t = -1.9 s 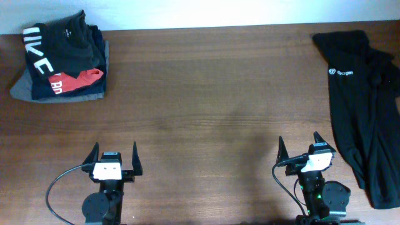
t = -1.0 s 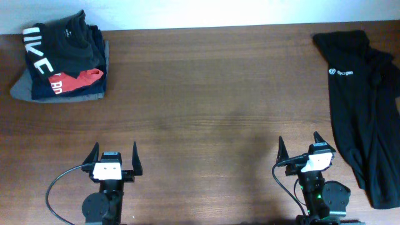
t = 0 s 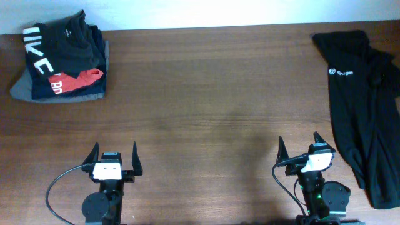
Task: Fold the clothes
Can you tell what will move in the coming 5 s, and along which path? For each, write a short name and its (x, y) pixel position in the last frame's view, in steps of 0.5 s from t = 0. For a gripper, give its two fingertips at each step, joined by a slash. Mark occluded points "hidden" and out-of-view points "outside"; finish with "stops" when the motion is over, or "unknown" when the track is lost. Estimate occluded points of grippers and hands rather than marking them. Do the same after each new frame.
robot's right gripper: (282, 137)/(315, 133) (264, 146)/(293, 131) (253, 173)/(277, 141) (299, 81)/(334, 66) (346, 41)/(361, 51) (370, 57)/(398, 70) (371, 76)/(398, 87) (366, 83)/(391, 94) (363, 83)/(381, 92) (372, 88)/(375, 89) (366, 87)/(366, 87)

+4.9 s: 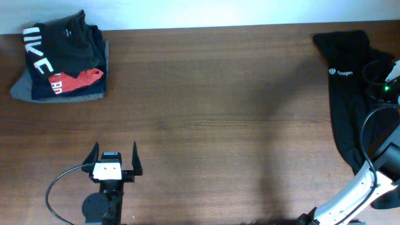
black t-shirt with white logo: (366, 112) (349, 107) (323, 102) (267, 104) (233, 113) (222, 115) stops
robot's right gripper: (370, 89)/(370, 89) (333, 65)/(333, 65) (245, 64)/(245, 64) (183, 94)/(183, 94) (143, 132)/(150, 124) (188, 94)/(213, 83) (258, 81)/(284, 89) (296, 99)/(327, 112) (305, 123)/(338, 137) (303, 130)/(333, 143) (293, 135)/(322, 141)

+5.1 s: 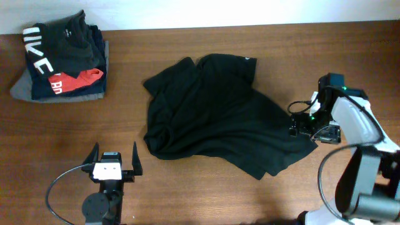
black t-shirt with white logo: (221, 115) (221, 115) (221, 115) (224, 114) (233, 110) (244, 106) (250, 105) stops
robot's left gripper: (96, 143)/(131, 142) (96, 143)/(131, 142) (96, 143)/(131, 142) (96, 143)/(131, 142) (96, 143)/(131, 142) (96, 143)/(131, 142) (96, 143)/(131, 142) (96, 143)/(131, 142) (96, 143)/(132, 142) (128, 137)/(160, 152) (135, 120)/(166, 148)
robot's right gripper: (293, 135)/(322, 141) (292, 138)/(321, 140) (297, 137)/(320, 141) (309, 129)/(312, 129) (320, 101)/(320, 101) (346, 82)/(364, 86) (355, 66)/(385, 81) (351, 77)/(380, 99) (338, 124)/(373, 145) (302, 162)/(332, 177) (298, 159)/(325, 176)

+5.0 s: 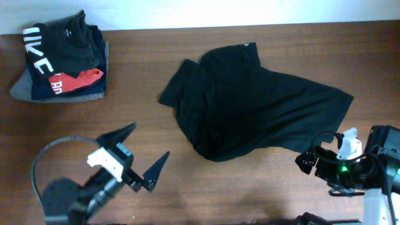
robot's left gripper: (135, 120)/(166, 148) (125, 120)/(159, 131) (162, 123)/(191, 129) (179, 141)/(210, 134) (185, 140)/(214, 133) (198, 135)/(224, 130) (204, 135)/(227, 130) (208, 133)/(228, 127) (213, 134)/(221, 132) (203, 118)/(203, 118) (157, 99)/(157, 99)
robot's right gripper: (298, 159)/(325, 176) (297, 158)/(323, 175) (293, 154)/(318, 171) (293, 153)/(318, 170) (293, 153)/(318, 170) (294, 153)/(318, 169) (294, 153)/(318, 169) (294, 152)/(319, 169) (294, 152)/(319, 169) (295, 152)/(319, 168) (292, 151)/(316, 168)

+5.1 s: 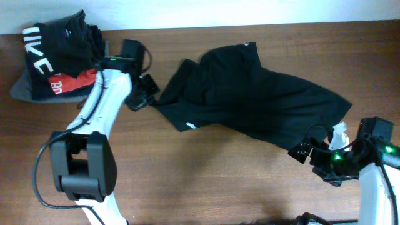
black t-shirt with white logo: (248, 98) (243, 99) (243, 99) (243, 99) (242, 99) (238, 99) (237, 100) (236, 101) stops
robot's left gripper: (148, 99)/(148, 99) (139, 99)/(139, 99) (139, 101)/(139, 101) (139, 102)/(139, 102) (138, 101)/(138, 101) (136, 96)/(136, 96) (126, 83)/(126, 83) (129, 84)/(129, 84) (135, 90)/(135, 90) (137, 92)/(137, 92) (136, 94)/(136, 94)
robot's right gripper: (290, 152)/(312, 169) (285, 154)/(303, 173) (278, 149)/(293, 163) (277, 146)/(292, 159) (284, 151)/(292, 156) (290, 148)/(290, 148) (310, 113)/(311, 113) (303, 115)/(303, 115) (288, 119)/(311, 129) (273, 125)/(292, 129) (268, 133)/(285, 137)

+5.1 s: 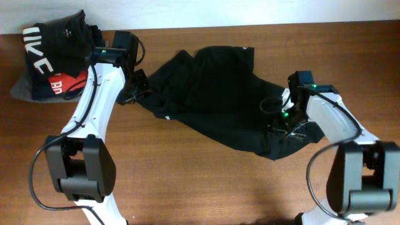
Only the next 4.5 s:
black t-shirt with white logo: (235, 103) (235, 103) (235, 103) (235, 102) (231, 101) (216, 125) (217, 160) (221, 87) (227, 80) (233, 95)
robot's left gripper: (136, 94)/(136, 94) (136, 94)/(136, 94) (136, 94)/(136, 94) (135, 95)/(135, 95) (128, 83)/(128, 83) (101, 102)/(101, 102) (88, 89)/(88, 89) outside (67, 22)/(72, 20) (133, 96)/(133, 96)
robot's right gripper: (267, 132)/(284, 136) (269, 131)/(285, 134) (277, 132)/(279, 133) (282, 128)/(282, 128) (305, 105)/(306, 105) (338, 125)/(338, 125) (348, 113)/(349, 113) (312, 23)/(312, 23) (345, 48)/(346, 48) (297, 108)/(315, 115)

